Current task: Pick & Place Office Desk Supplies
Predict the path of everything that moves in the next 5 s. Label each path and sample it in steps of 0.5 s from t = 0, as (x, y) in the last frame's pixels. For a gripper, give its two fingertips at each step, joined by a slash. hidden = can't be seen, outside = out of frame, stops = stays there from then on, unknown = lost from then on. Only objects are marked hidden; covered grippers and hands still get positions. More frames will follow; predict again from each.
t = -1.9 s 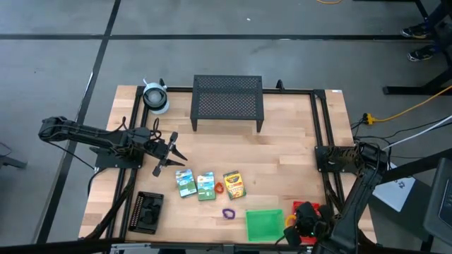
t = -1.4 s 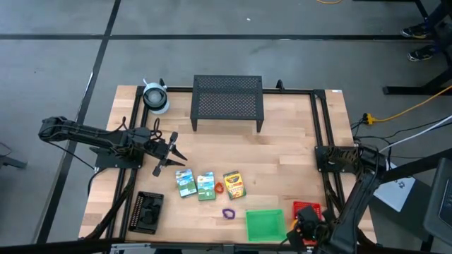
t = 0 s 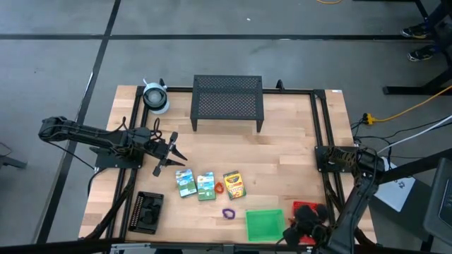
purple ring-shaped band: (229, 213) (229, 213) hidden hidden hidden hidden hidden hidden hidden (259, 193) hidden
robot's right gripper: (289, 218)/(295, 214) (237, 202)/(241, 195) (223, 206)/(224, 199) (226, 216)/(226, 208) (231, 215)/(232, 208) (232, 213)/(232, 205) (234, 209)/(234, 208) (223, 219)/(223, 219) (228, 201)/(228, 201) (264, 194)/(264, 194) (302, 204)/(303, 204)

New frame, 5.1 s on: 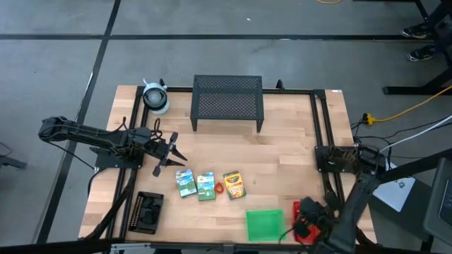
robot's left gripper: (187, 160)/(185, 165) (187, 160)/(185, 164) (187, 160)/(185, 165) (187, 160)/(185, 165) (187, 160)/(185, 164) (187, 160)/(185, 165) (187, 158)/(186, 162) (177, 157)/(175, 162) stops
robot's right gripper: (308, 206)/(308, 205) (312, 219)/(312, 219) (309, 222)/(311, 221) (299, 214)/(307, 207) (264, 189)/(270, 182) (228, 188)/(230, 180) (222, 185)/(223, 177) (226, 188)/(227, 181) (222, 193)/(223, 186) (216, 196)/(217, 189) (217, 196)/(218, 189)

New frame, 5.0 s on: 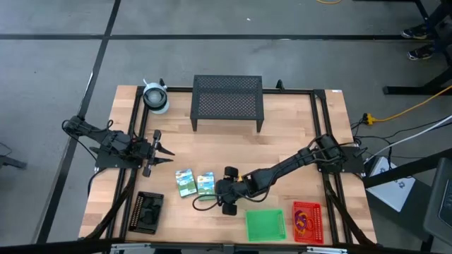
red ring-shaped band: hidden hidden hidden hidden hidden (242, 193) (268, 204) (294, 216) hidden hidden hidden
robot's right gripper: (217, 196)/(218, 189) (218, 194)/(219, 187) (218, 191)/(219, 187) (213, 190)/(213, 189) (206, 187)/(206, 187) (254, 196)/(254, 196) (297, 211)/(297, 210) (306, 230)/(306, 229) (303, 230)/(309, 226) (279, 218)/(285, 209) (256, 189)/(263, 181)

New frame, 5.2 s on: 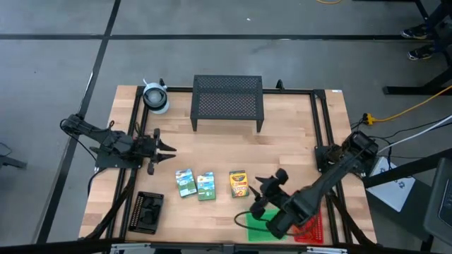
blue and green crayon box: (186, 183) (186, 183) (186, 183) (186, 183) (186, 183) (186, 183) (186, 183) (186, 183) (186, 183) (186, 179) (194, 166)
robot's left gripper: (177, 152)/(176, 157) (174, 158)/(173, 165) (173, 163)/(172, 170) (177, 160)/(177, 166) (178, 164)/(179, 169) (181, 166)/(182, 171) (183, 170)/(184, 174) (186, 173)/(186, 177) (186, 174)/(186, 174) (184, 171)/(184, 171) (186, 164)/(186, 164)

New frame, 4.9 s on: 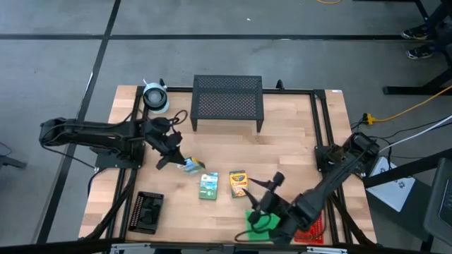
blue and green crayon box: (191, 166) (203, 170) (214, 181) (220, 190) (225, 182) (227, 179) (223, 183) (227, 177) (229, 178) (231, 175) (241, 154)
robot's left gripper: (186, 164)/(186, 164) (193, 167)/(193, 167) (203, 179)/(203, 179) (211, 182)/(211, 182) (214, 171)/(214, 172) (216, 169)/(216, 169) (216, 168)/(216, 168) (218, 161)/(218, 161) (224, 163)/(224, 163) (235, 165)/(235, 165) (233, 142)/(233, 142)
robot's right gripper: (243, 188)/(249, 179) (259, 199)/(266, 188) (251, 192)/(258, 182) (239, 192)/(246, 178) (238, 195)/(246, 179) (236, 196)/(244, 180) (235, 196)/(243, 180) (229, 196)/(237, 180) (224, 192)/(231, 176) (227, 195)/(235, 178) (236, 185)/(249, 171)

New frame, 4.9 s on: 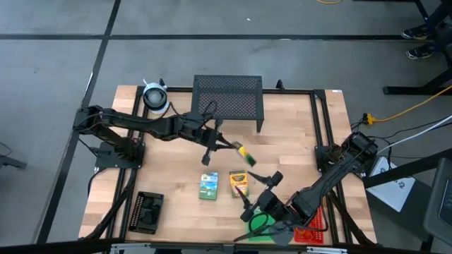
blue and green crayon box: (244, 155) (230, 152) (231, 156) (232, 159) (232, 163) (232, 164) (231, 167) (239, 188) (253, 205) (259, 211) (260, 213)
robot's left gripper: (234, 146)/(234, 146) (225, 140)/(225, 140) (224, 141)/(224, 141) (230, 150)/(229, 150) (226, 157)/(226, 157) (224, 153)/(224, 154) (206, 155)/(206, 162) (196, 166)/(196, 172) (197, 170)/(196, 175) (198, 173)/(197, 179) (198, 173)/(197, 178)
robot's right gripper: (236, 186)/(248, 172) (236, 180)/(249, 167) (230, 171)/(244, 159) (225, 168)/(238, 157) (227, 167)/(236, 158) (230, 164)/(233, 162) (230, 166)/(233, 164) (238, 189)/(239, 186) (262, 213)/(262, 209) (267, 213)/(267, 210) (266, 216)/(266, 212)

